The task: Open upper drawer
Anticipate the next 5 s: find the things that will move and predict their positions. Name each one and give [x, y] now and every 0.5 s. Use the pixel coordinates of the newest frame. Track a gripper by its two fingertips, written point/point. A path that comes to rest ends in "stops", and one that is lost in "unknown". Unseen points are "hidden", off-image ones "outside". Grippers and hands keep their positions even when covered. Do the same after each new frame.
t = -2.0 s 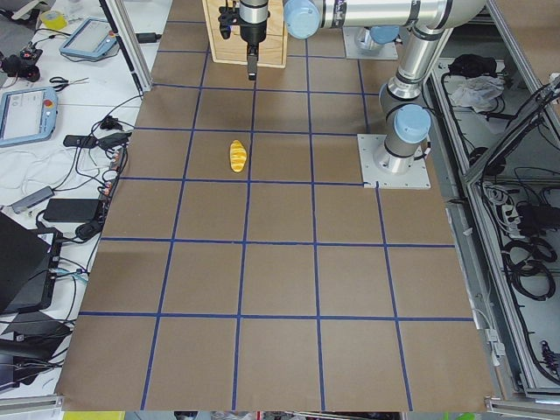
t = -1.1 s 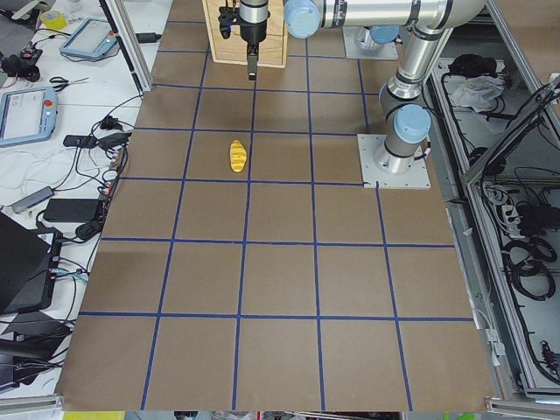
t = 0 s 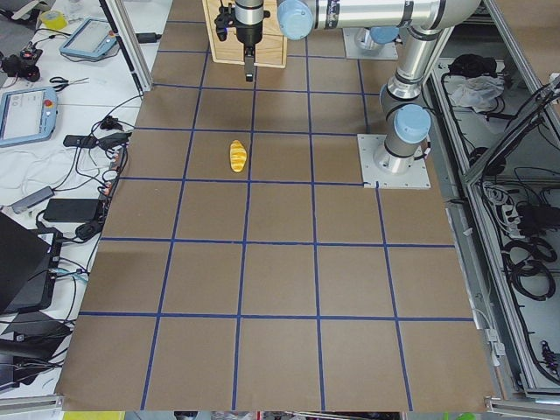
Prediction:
robot's left gripper: [254, 83]/[253, 65] [254, 81]/[252, 62] [251, 63]/[247, 45] [250, 49]/[244, 30] [249, 38]/[243, 19] [248, 34]/[243, 15] [250, 31]/[245, 13] [251, 31]/[246, 12] [252, 33]/[246, 15] stops

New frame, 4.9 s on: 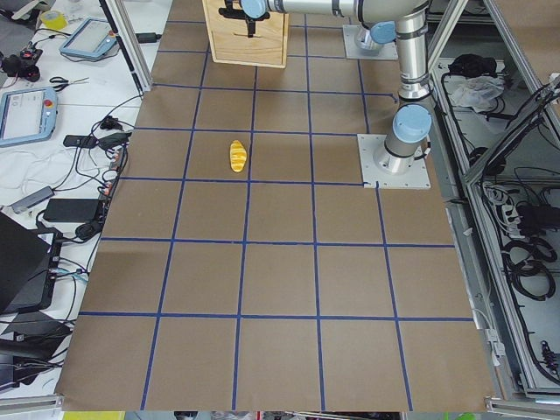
wooden drawer with black handle: [246, 9] [245, 11] [245, 12] [244, 14] [243, 16] [243, 18] [242, 20] [242, 24] [242, 25] stops
robot's left gripper: [251, 35]/[246, 17] [249, 38]/[244, 21] [247, 39]/[243, 22] [247, 42]/[242, 25] [245, 45]/[241, 28] [245, 46]/[241, 29] [244, 49]/[240, 33] [243, 52]/[239, 36] [242, 54]/[239, 38] [241, 58]/[238, 42] [241, 59]/[238, 43]

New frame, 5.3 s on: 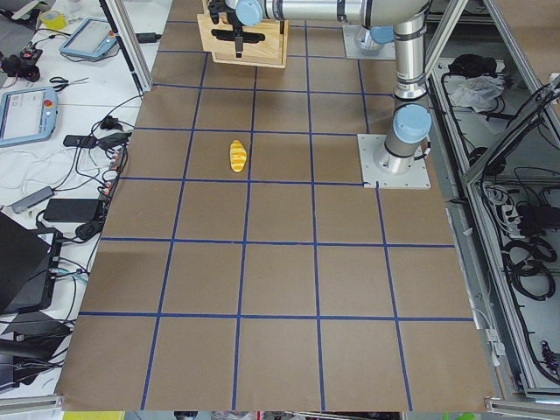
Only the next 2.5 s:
robot's left gripper: [241, 58]/[238, 42] [243, 55]/[240, 39] [243, 51]/[240, 35] [240, 51]/[238, 34] [237, 65]/[236, 47] [243, 77]/[244, 58]

